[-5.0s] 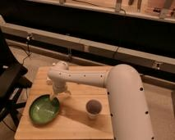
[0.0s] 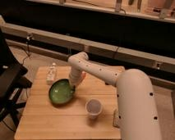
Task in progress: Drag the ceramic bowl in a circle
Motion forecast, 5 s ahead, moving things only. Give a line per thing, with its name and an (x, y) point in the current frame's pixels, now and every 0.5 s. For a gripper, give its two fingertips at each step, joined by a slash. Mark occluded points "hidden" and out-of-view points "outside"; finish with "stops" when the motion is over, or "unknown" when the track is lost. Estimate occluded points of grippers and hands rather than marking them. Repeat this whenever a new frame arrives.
green ceramic bowl: (62, 92) (63, 91) (64, 91) (65, 91) (66, 90) (68, 90) (69, 90) (70, 89) (71, 89) (72, 89) (73, 88)
robot's right gripper: (74, 89)/(73, 90) (76, 88)/(76, 88) (78, 87)/(77, 87) (81, 86)/(80, 87) (82, 86)/(81, 86) (83, 86)/(82, 86) (83, 86)/(82, 86) (84, 86)/(83, 86) stops

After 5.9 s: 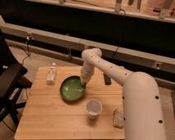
green ceramic bowl: (73, 89) (74, 89) (75, 90) (76, 90) (77, 91) (78, 91) (79, 92) (78, 93) (72, 94) (67, 97) (64, 100)
robot's right gripper: (84, 86)/(83, 86) (75, 89)/(74, 89) (77, 93)/(76, 93) (86, 91)/(86, 92) (87, 90)/(86, 91) (88, 89)/(87, 90) (90, 89)/(89, 89) (91, 89)/(90, 89) (82, 87)/(82, 87) (73, 90)/(72, 91) (78, 95)/(77, 95)

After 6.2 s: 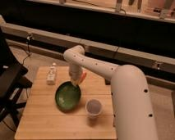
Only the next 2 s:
green ceramic bowl: (68, 96) (68, 96) (69, 95) (71, 94) (73, 93)
robot's right gripper: (77, 87)/(76, 88) (82, 87)/(81, 87) (79, 86)/(78, 87) (82, 86)/(82, 87) (84, 85)/(83, 85)

